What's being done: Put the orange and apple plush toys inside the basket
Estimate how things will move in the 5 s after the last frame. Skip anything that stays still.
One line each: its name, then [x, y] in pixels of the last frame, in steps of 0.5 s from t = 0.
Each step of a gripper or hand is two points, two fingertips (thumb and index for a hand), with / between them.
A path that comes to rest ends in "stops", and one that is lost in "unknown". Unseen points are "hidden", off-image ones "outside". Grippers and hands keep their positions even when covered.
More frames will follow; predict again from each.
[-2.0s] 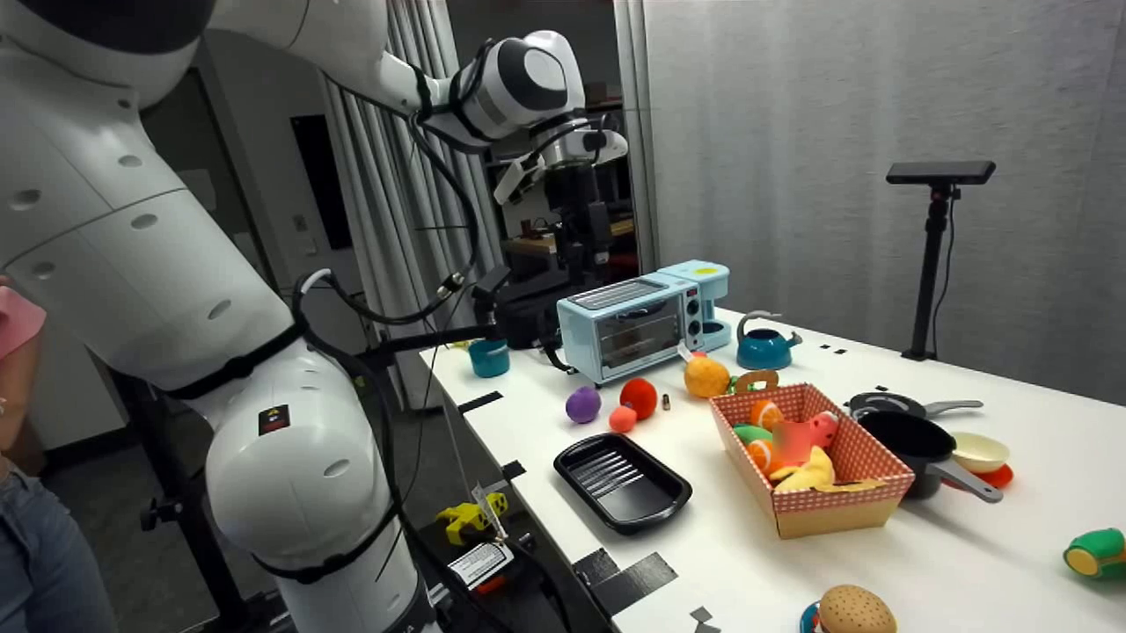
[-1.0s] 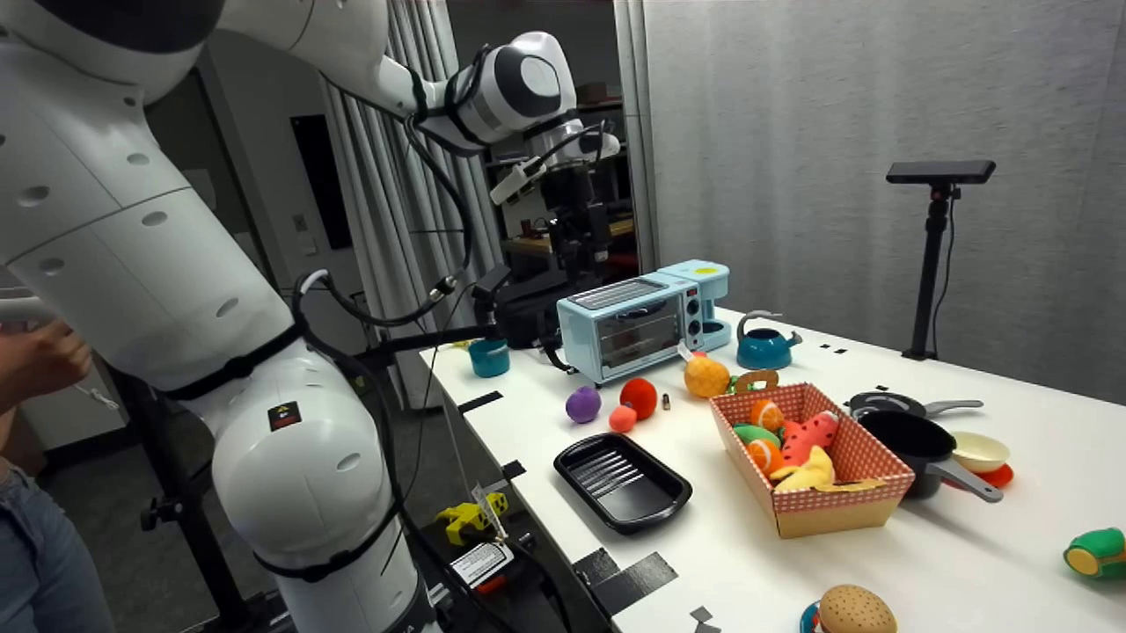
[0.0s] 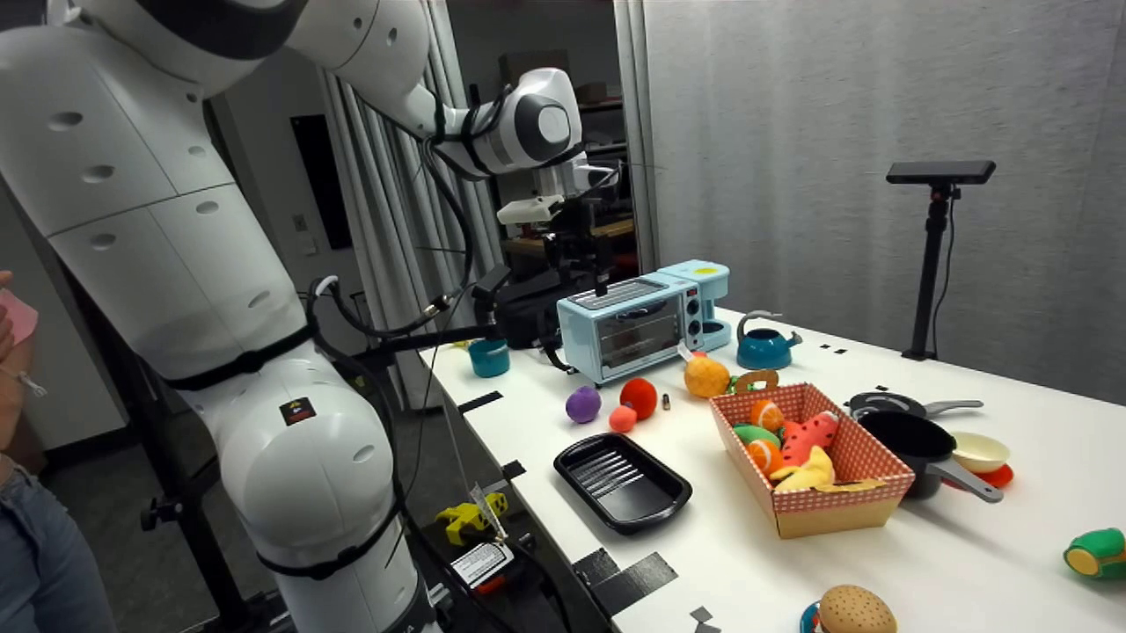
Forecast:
human hand holding controller: [11, 274]/[5, 311] [81, 306]/[84, 331] [122, 321]/[118, 349] [148, 336]/[141, 365] [164, 354]/[157, 382] [174, 370]/[166, 399] [179, 383]/[170, 414] [183, 401]/[175, 432] [191, 426]/[183, 453] [198, 449]/[189, 470] [160, 438]/[167, 460]
gripper: [601, 294]/[569, 290] [604, 302]/[572, 298] [612, 328]/[578, 324] [609, 342]/[575, 337] [607, 348]/[574, 344] [615, 363]/[582, 358] [621, 376]/[588, 370] [624, 385]/[592, 377] [627, 398]/[596, 390] [633, 419]/[602, 411] [632, 425]/[605, 417]

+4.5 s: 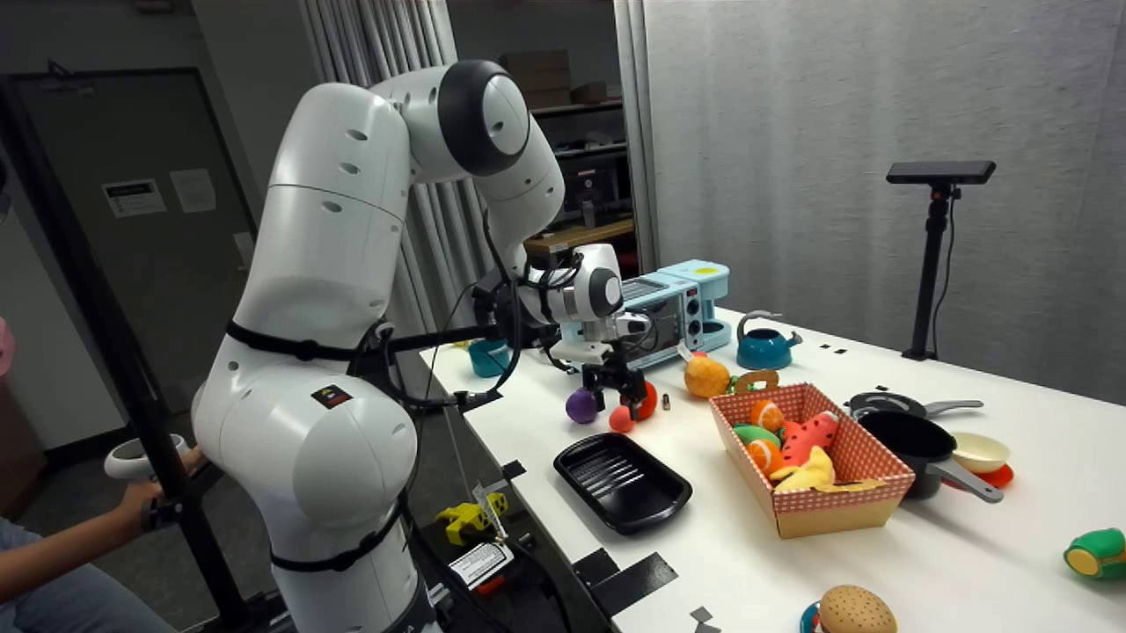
small orange plush ball: [623, 418] [621, 418] [620, 417] [624, 406] [633, 385] [663, 366] [691, 364] [726, 376] [762, 390] [778, 402] [786, 434]
human hand holding controller: [201, 450]/[190, 471] [162, 438]/[169, 460] [124, 427]/[147, 449] [102, 408]/[117, 434] [88, 389]/[83, 417] [75, 394]/[71, 426] [86, 426]/[83, 457] [88, 451]/[87, 482] [92, 473]/[93, 503] [67, 476]/[93, 503] [53, 469]/[81, 494]
gripper: [633, 418]/[602, 409] [633, 424]/[604, 416] [625, 427]/[613, 424] [625, 418]/[619, 417] [639, 396]/[633, 394] [669, 377]/[663, 375] [696, 376]/[691, 373] [701, 378]/[698, 374] [767, 406]/[765, 401] [783, 415]/[781, 410] [786, 416]/[779, 399]

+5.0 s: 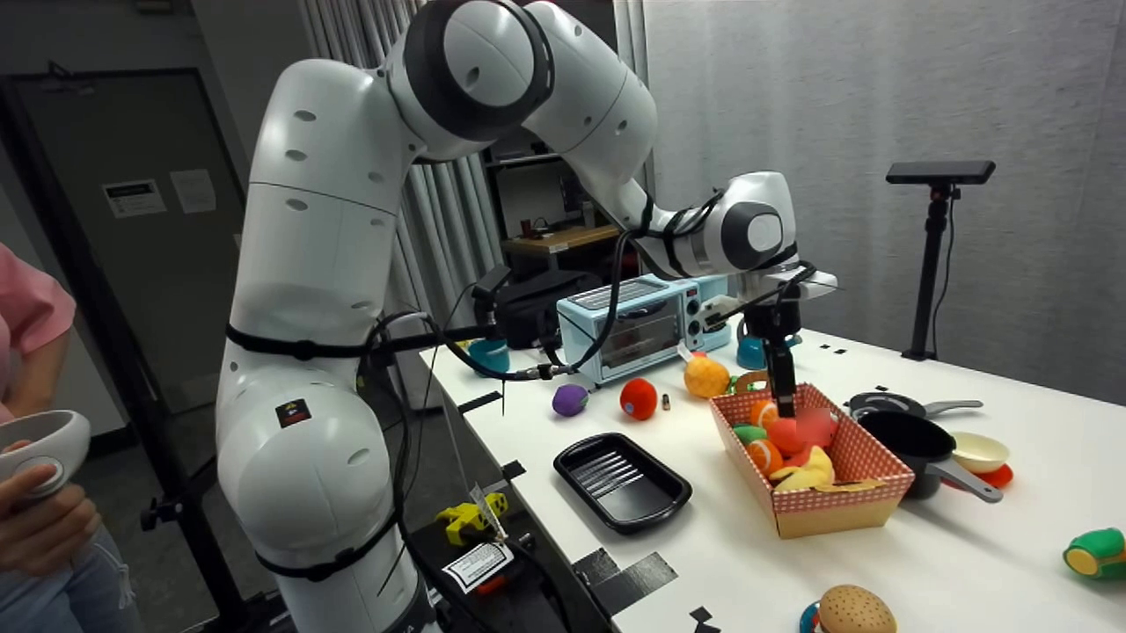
human hand holding controller: [53, 469]/[81, 494] [25, 408]/[45, 441] [49, 353]/[59, 390] [98, 322]/[99, 358] [173, 343]/[171, 375] [205, 370]/[201, 399] [208, 395]/[206, 421] [205, 420]/[208, 442] [205, 435]/[209, 454] [207, 448]/[207, 466] [201, 440]/[204, 459]
gripper: [786, 416]/[779, 399] [783, 408]/[775, 388] [759, 363]/[750, 344] [706, 308]/[692, 293] [655, 314]/[637, 302] [638, 357]/[618, 345] [641, 366]/[620, 354] [644, 377]/[622, 365] [643, 390]/[622, 378] [641, 399]/[620, 387] [642, 404]/[624, 395]

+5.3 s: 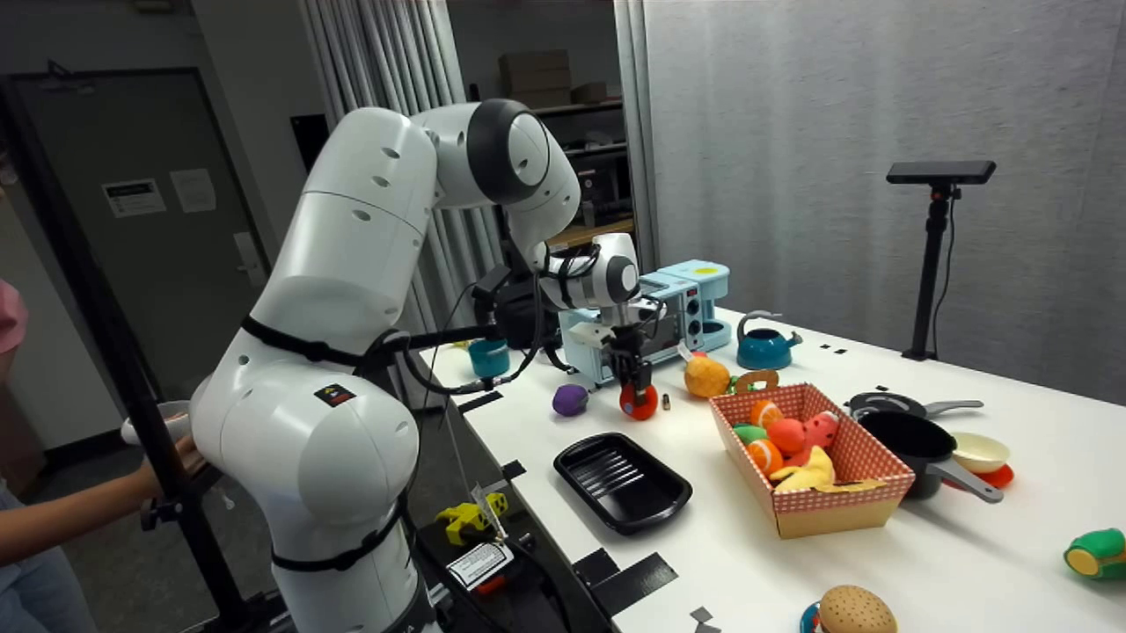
red apple plush: [639, 399] [656, 385] [673, 371] [689, 360] [702, 353] [738, 374] [775, 395] [779, 413] [780, 442] [781, 457] [781, 457]
human hand holding controller: [197, 436]/[202, 455] [126, 426]/[134, 444] [55, 416]/[66, 433] [6, 422]/[18, 437] [2, 457]/[11, 471] [5, 465]/[16, 486] [8, 474]/[22, 501] [5, 463]/[16, 486] [3, 455]/[11, 471] outside outside
gripper: [639, 403]/[628, 397] [643, 399]/[637, 395] [664, 381]/[658, 378] [689, 362]/[684, 358] [697, 360]/[695, 356] [741, 379]/[741, 374] [771, 401]/[771, 396] [769, 411]/[769, 398] [763, 404]/[764, 383] [761, 386]/[760, 366] [751, 350]/[749, 330]

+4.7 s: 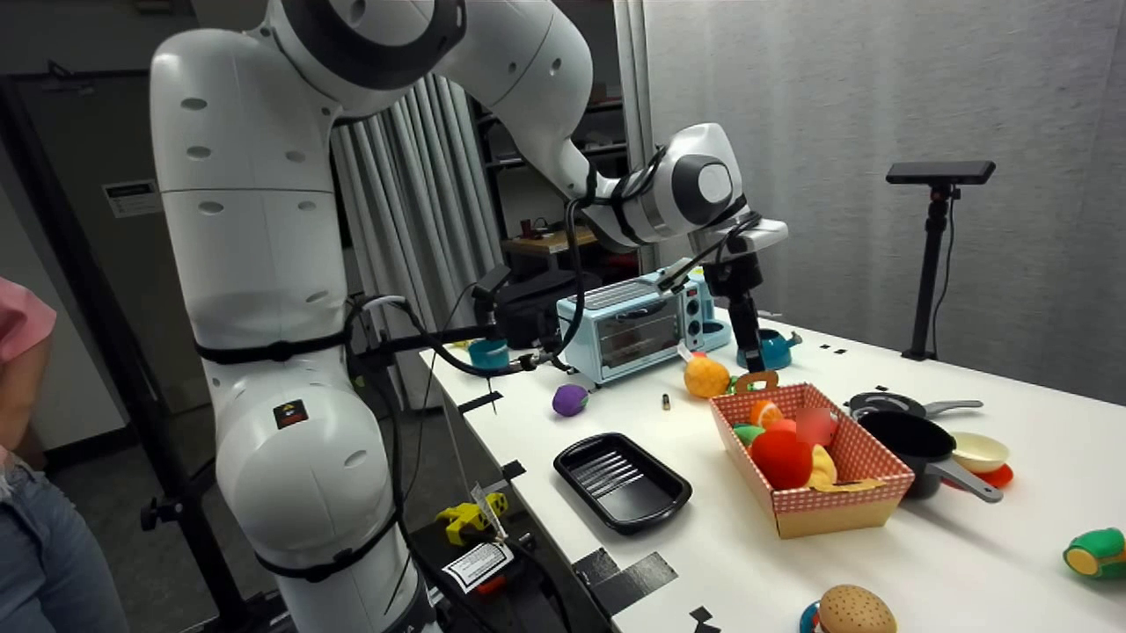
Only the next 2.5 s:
gripper: [757, 370]/[756, 350] [742, 338]/[741, 319] stops

